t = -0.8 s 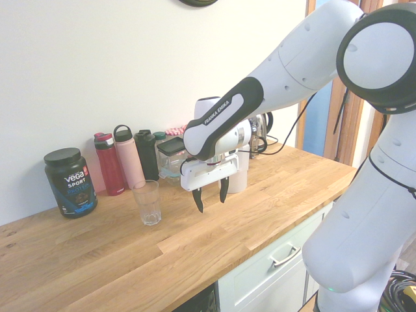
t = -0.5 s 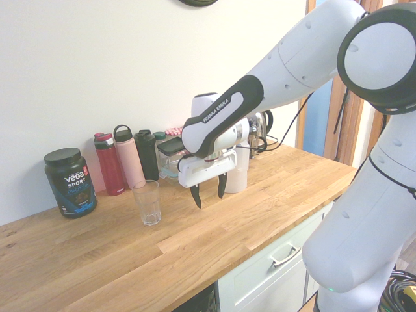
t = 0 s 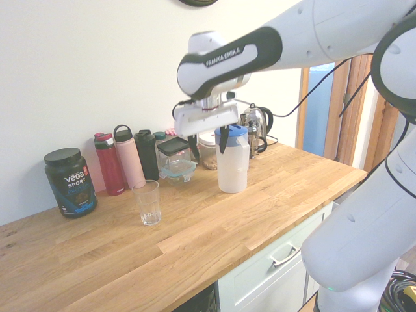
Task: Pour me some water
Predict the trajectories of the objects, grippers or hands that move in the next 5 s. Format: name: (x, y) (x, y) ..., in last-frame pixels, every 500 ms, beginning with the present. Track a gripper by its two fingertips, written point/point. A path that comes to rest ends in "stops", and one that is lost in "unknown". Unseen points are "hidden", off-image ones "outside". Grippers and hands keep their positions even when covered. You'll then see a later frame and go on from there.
translucent pitcher with blue lid: (232, 160) (232, 160) (232, 160) (232, 160) (232, 160) (230, 159) (228, 151) (212, 147) (193, 160) (183, 166) (180, 166)
robot gripper with black fingers: (198, 163)/(222, 153) (228, 134)/(253, 130) (232, 146)/(255, 141) (233, 157)/(253, 152) (234, 158)/(248, 154) (236, 158)/(245, 155) (236, 149)/(243, 146) (224, 142)/(230, 139) (207, 151)/(211, 147) (196, 154)/(199, 150) (189, 152)/(193, 148)

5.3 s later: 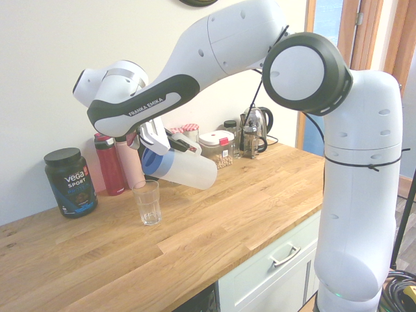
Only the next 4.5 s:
translucent pitcher with blue lid: (179, 166) (179, 168) (179, 169) (180, 156) (202, 152) (223, 148) (230, 144) (235, 146) (238, 154) (239, 157)
robot gripper with black fingers: (185, 151)/(189, 148) (185, 153)/(189, 150) (185, 155)/(188, 151) (189, 143)/(193, 139) (212, 141)/(216, 138) (234, 140)/(240, 137) (238, 140)/(245, 138) (242, 144)/(250, 142) (244, 152)/(252, 150) (246, 155)/(253, 152)

